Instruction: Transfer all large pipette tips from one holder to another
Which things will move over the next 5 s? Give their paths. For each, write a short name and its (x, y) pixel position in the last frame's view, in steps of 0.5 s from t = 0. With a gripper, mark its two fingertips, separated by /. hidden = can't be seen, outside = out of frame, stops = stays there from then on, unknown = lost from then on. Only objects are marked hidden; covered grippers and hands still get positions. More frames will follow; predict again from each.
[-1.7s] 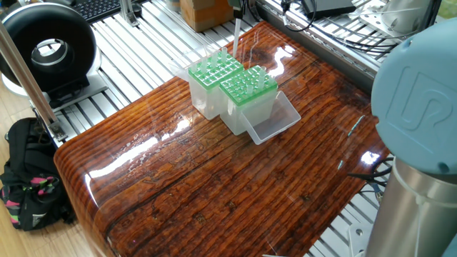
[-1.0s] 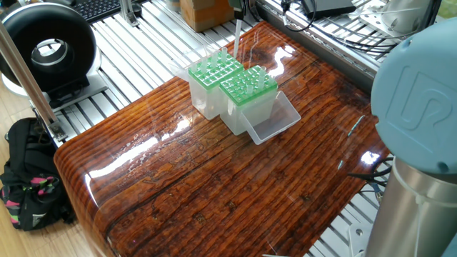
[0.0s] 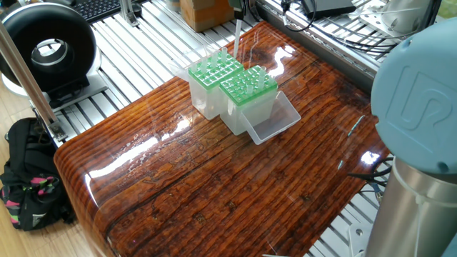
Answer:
large clear pipette tip: (237, 39) (238, 40) (237, 41) (234, 54) (231, 73) stops
gripper: (238, 20)/(240, 17) (239, 20)/(241, 17) (240, 21)/(242, 18) (242, 22)/(243, 19) (240, 23)/(242, 19) (238, 24)/(240, 18) (237, 25)/(240, 18) (238, 29)/(242, 22) (241, 47)/(245, 41) (240, 68)/(244, 61) (239, 80)/(243, 73)

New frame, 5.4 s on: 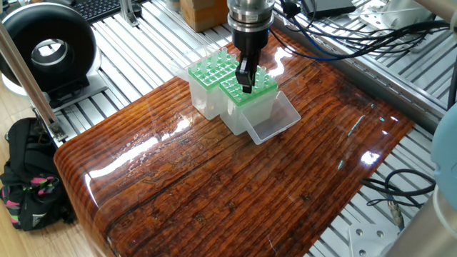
large clear pipette tip: (248, 104) (248, 104) (248, 104) (248, 104) (247, 103) (247, 102) (246, 102) (246, 101) (246, 101) (246, 95) (247, 82)
gripper: (246, 93)/(250, 85) (247, 93)/(250, 86) (247, 94)/(250, 88) (248, 93)/(250, 89) (248, 92)/(250, 88) (247, 90)/(249, 86) (245, 86)/(247, 82) (245, 82)/(247, 79) (246, 78)/(248, 74) (246, 71)/(248, 67) (246, 62)/(248, 59)

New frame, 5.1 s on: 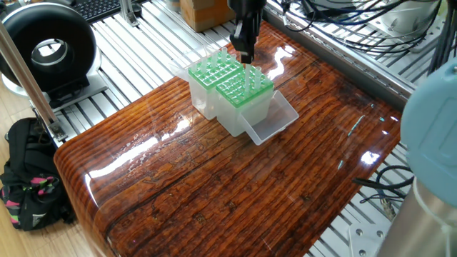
large clear pipette tip: (247, 79) (247, 79) (247, 79) (246, 54) (238, 39) (228, 30) (224, 27) (225, 32) (226, 35) stops
gripper: (246, 62)/(248, 59) (247, 55)/(249, 52) (249, 44)/(251, 41) (249, 34)/(251, 31) (239, 22)/(241, 18) (230, 12)/(232, 8) (224, 8)/(226, 5) (224, 12)/(226, 9) (226, 18)/(228, 15) (226, 22)/(228, 19) (225, 23)/(227, 20)

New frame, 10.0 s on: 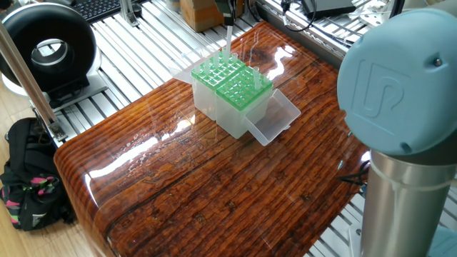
large clear pipette tip: (228, 44) (228, 57) (228, 70) stops
gripper: (225, 30)/(227, 24) (225, 33)/(228, 27) (230, 51)/(234, 45) (237, 59)/(241, 53) (240, 62)/(247, 52) (244, 65)/(251, 57) (245, 68)/(253, 61) (247, 72)/(255, 65) (249, 75)/(257, 67) stops

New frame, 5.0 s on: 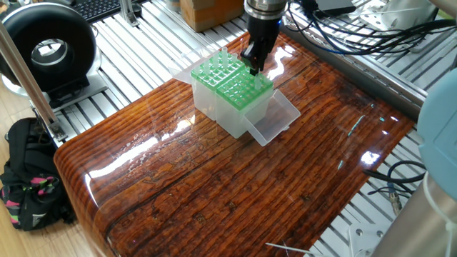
large clear pipette tip: (253, 85) (253, 85) (253, 85) (253, 85) (253, 85) (253, 85) (255, 76) (256, 70) (256, 60) (256, 55) (256, 55)
gripper: (252, 75)/(258, 70) (253, 74)/(257, 71) (253, 72)/(256, 69) (253, 69)/(256, 66) (254, 64)/(257, 61) (255, 60)/(258, 57) (255, 54)/(258, 51) (255, 49)/(259, 46) (256, 44)/(259, 41) (255, 36)/(259, 33) (255, 30)/(259, 27)

